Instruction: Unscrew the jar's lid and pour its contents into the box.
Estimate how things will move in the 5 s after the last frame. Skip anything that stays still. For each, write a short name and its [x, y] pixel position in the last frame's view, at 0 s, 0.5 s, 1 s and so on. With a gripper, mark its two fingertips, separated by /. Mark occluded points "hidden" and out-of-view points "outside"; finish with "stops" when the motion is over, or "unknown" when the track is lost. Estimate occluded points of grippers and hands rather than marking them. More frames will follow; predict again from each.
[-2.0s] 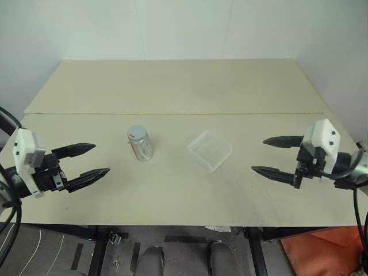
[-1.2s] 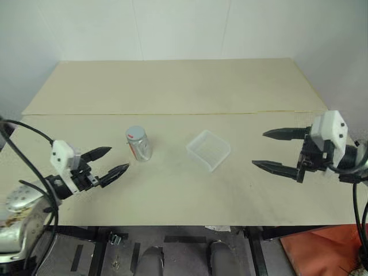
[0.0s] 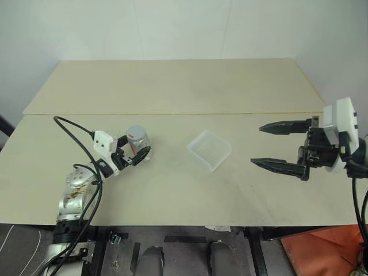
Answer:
silver metal jar: [140, 145] [140, 145] [145, 144] [163, 139] [182, 133] [193, 130] [192, 131] [181, 141] [179, 139] [185, 132] [184, 132]
grey lid with red mark: [136, 133] [136, 134] [141, 132] [161, 125] [182, 117] [194, 113] [193, 114] [181, 125] [178, 122] [185, 116] [183, 116]
left gripper: [133, 134]/[151, 146] [138, 131]/[155, 141] [146, 131]/[158, 138] [171, 126]/[178, 137] [195, 121]/[198, 135] [210, 118]/[210, 135] [208, 120]/[208, 135] [197, 133]/[197, 151] [195, 128]/[195, 145] [201, 121]/[202, 137] [200, 121]/[201, 136]
right gripper: [259, 129]/[250, 160] [262, 129]/[253, 160] [257, 127]/[248, 159] [233, 116]/[221, 145] [209, 105]/[195, 131] [194, 98]/[179, 121] [190, 101]/[179, 119] [170, 112]/[176, 136] [175, 105]/[179, 135] [178, 98]/[166, 125] [180, 99]/[165, 121]

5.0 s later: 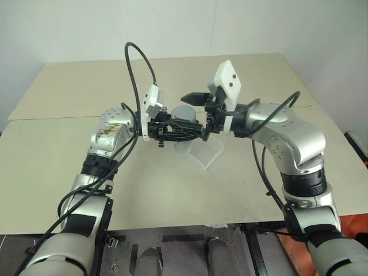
silver metal jar: [184, 132] [179, 130] [175, 128] [178, 128] stops
grey lid with red mark: [183, 116] [179, 114] [174, 112] [177, 112] stops
left gripper: [200, 121]/[201, 136] [195, 119]/[196, 134] [190, 117]/[191, 132] [193, 117]/[195, 132] stops
right gripper: [180, 99]/[165, 121] [194, 96]/[179, 118] [208, 92]/[193, 115] [192, 93]/[178, 118] [181, 95]/[167, 118] [189, 94]/[175, 117] [212, 90]/[196, 111] [197, 91]/[182, 115] [178, 94]/[163, 119] [174, 95]/[159, 118] [184, 94]/[169, 115]

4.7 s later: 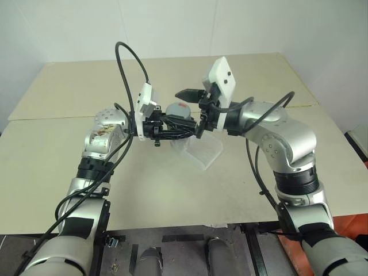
silver metal jar: [179, 129] [178, 129] [177, 129] [178, 130] [179, 131] [179, 131] [178, 130] [176, 130] [173, 128] [171, 120] [180, 107]
grey lid with red mark: [178, 113] [177, 113] [176, 113] [177, 114] [178, 114] [178, 114] [190, 108] [204, 102] [228, 120] [249, 156] [251, 159]
left gripper: [194, 119]/[195, 133] [193, 119]/[194, 133] [192, 120]/[193, 133] [193, 120]/[195, 134] [194, 120]/[195, 135] [194, 120]/[195, 135] [193, 120]/[194, 135] [191, 121]/[192, 135] [188, 119]/[189, 133] [184, 111]/[188, 124] [193, 95]/[193, 107]
right gripper: [174, 95]/[159, 117] [191, 93]/[175, 114] [208, 91]/[191, 111] [195, 93]/[178, 116] [178, 96]/[162, 121] [173, 97]/[158, 121] [185, 93]/[170, 113] [199, 89]/[186, 105] [224, 109]/[212, 121] [248, 140]/[234, 148] [240, 134]/[225, 147]

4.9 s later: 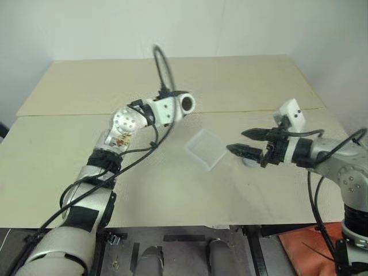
silver metal jar: [175, 108] [197, 107] [209, 99] [181, 78] [162, 111] [182, 94] [213, 101] [195, 94] [171, 95] [157, 107] [189, 107]
left gripper: [189, 93]/[189, 106] [209, 103]/[211, 110] [220, 103]/[224, 101] [188, 74]/[195, 68] [164, 101]/[175, 107] [191, 88]/[196, 93] [224, 106]/[228, 106] [205, 95]/[209, 90] [175, 88]/[183, 86] [157, 96]/[169, 103] [194, 105]/[201, 109]
right gripper: [241, 133]/[226, 147] [235, 134]/[221, 149] [231, 135]/[217, 150] [234, 134]/[221, 151] [233, 138]/[220, 154] [234, 134]/[221, 150] [237, 127]/[222, 143] [240, 126]/[225, 141] [239, 127]/[224, 143] [236, 129]/[221, 146] [239, 126]/[224, 142]

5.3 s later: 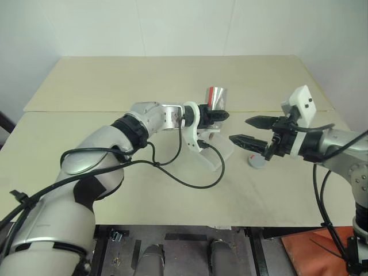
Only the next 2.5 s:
silver metal jar: [216, 110] [211, 99] [165, 92] [167, 128] [168, 133] [168, 133]
left gripper: [227, 116]/[230, 115] [224, 103]/[228, 102] [167, 82]/[178, 90] [167, 115]/[180, 121] [160, 122]/[178, 135] [129, 133]/[141, 155]
right gripper: [244, 121]/[228, 137] [244, 123]/[228, 139] [244, 123]/[228, 139] [241, 124]/[226, 140] [240, 129]/[225, 145] [252, 136]/[237, 153]

